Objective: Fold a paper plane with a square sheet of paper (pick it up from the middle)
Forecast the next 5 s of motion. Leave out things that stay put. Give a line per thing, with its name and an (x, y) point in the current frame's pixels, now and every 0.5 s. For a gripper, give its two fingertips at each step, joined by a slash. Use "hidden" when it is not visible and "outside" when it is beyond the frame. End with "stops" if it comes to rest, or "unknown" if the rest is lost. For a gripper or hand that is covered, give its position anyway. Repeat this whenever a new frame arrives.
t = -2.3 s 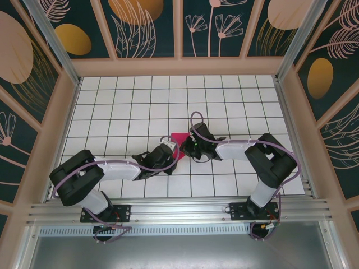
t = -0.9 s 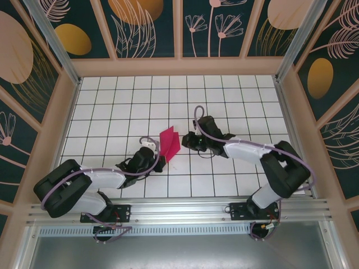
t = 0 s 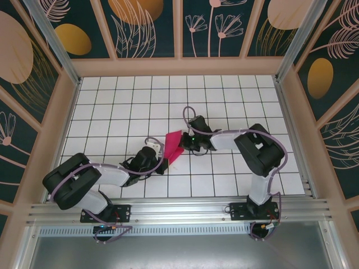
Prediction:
robot's left gripper: (168, 161)/(168, 161) (171, 162)/(171, 162) (170, 163)/(170, 163) (169, 163)/(169, 163) (168, 163)/(169, 163) (166, 164)/(168, 164) (163, 164)/(166, 164) (162, 163)/(166, 164) stops
robot's right gripper: (180, 145)/(180, 145) (189, 148)/(190, 149) (183, 144)/(184, 145) (174, 147)/(177, 148) (168, 148)/(175, 150) (170, 148)/(174, 149) (171, 148)/(174, 149) (171, 147)/(171, 147) stops

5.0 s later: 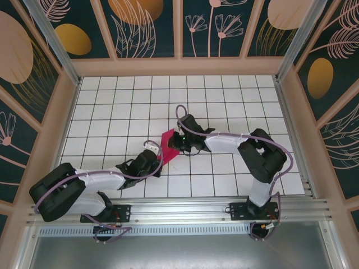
pink folded paper: (169, 146) (170, 147) (172, 149) (176, 151) (181, 153) stops
robot's left gripper: (161, 162)/(161, 162) (162, 162)/(162, 162) (164, 163)/(164, 163) (166, 165)/(166, 165) (170, 166)/(170, 166) stops
robot's right gripper: (169, 145)/(170, 146) (177, 137)/(184, 140) (179, 144)/(179, 144) (181, 145)/(181, 145) (189, 148)/(191, 149) (189, 145)/(190, 145) (178, 150)/(178, 150) (178, 148)/(179, 149) (173, 151)/(174, 152) stops

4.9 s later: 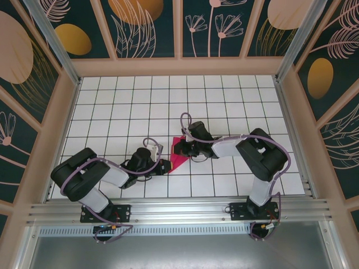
robot's left gripper: (171, 165)/(172, 165) (172, 165)/(172, 165) (172, 165)/(172, 165) (172, 165)/(172, 165) (171, 165)/(171, 165) (170, 165)/(170, 165) (170, 164)/(170, 164) (171, 164)/(171, 164) (170, 164)/(171, 164) (171, 154)/(172, 154) (175, 159)/(175, 159)
robot's right gripper: (174, 151)/(174, 151) (175, 151)/(176, 151) (175, 150)/(175, 151) (174, 150)/(175, 150) (176, 138)/(178, 138) (174, 149)/(175, 149) stops

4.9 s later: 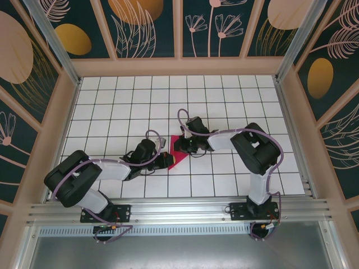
robot's left gripper: (174, 160)/(175, 160) (173, 163)/(173, 163) (173, 166)/(173, 166) (172, 168)/(172, 168) (169, 172)/(169, 172) (172, 156)/(172, 156) (172, 159)/(172, 159) stops
robot's right gripper: (174, 149)/(175, 149) (174, 149)/(175, 149) (173, 149)/(174, 149) (173, 149)/(174, 149) (172, 149)/(173, 149) (172, 148)/(173, 149) (172, 148)/(173, 149) (178, 141)/(179, 142) (173, 149)/(174, 149) (176, 139)/(177, 139) (184, 126)/(185, 126)

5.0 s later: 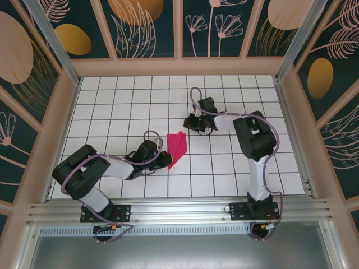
robot's left gripper: (171, 160)/(172, 160) (171, 159)/(172, 159) (170, 160)/(170, 160) (176, 148)/(176, 148) (176, 151)/(176, 151) (175, 153)/(175, 153) (170, 160)/(170, 160) (169, 158)/(169, 158) (171, 164)/(171, 164) (168, 168)/(169, 168) (164, 165)/(164, 165)
robot's right gripper: (184, 126)/(185, 126) (175, 132)/(176, 133) (174, 144)/(174, 144) stops

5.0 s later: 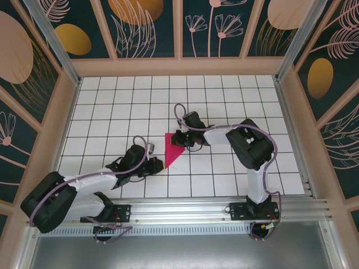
pink folded paper: (174, 147) (174, 147) (173, 146) (173, 146) (174, 143) stops
robot's left gripper: (164, 166)/(164, 166) (171, 156)/(171, 156) (169, 160)/(169, 160) (169, 160)/(169, 160) (169, 160)/(169, 160) (168, 160)/(168, 160) (166, 162)/(166, 162) (167, 147)/(168, 147) (170, 137)/(170, 137) (169, 142)/(170, 142) (172, 144)/(172, 144)
robot's right gripper: (172, 143)/(172, 143) (172, 143)/(172, 143) (174, 139)/(175, 140) (170, 152)/(171, 152) (171, 147)/(172, 147) (175, 132)/(176, 133) (185, 123)/(187, 124) (186, 135)/(191, 137) (183, 141)/(188, 143) stops

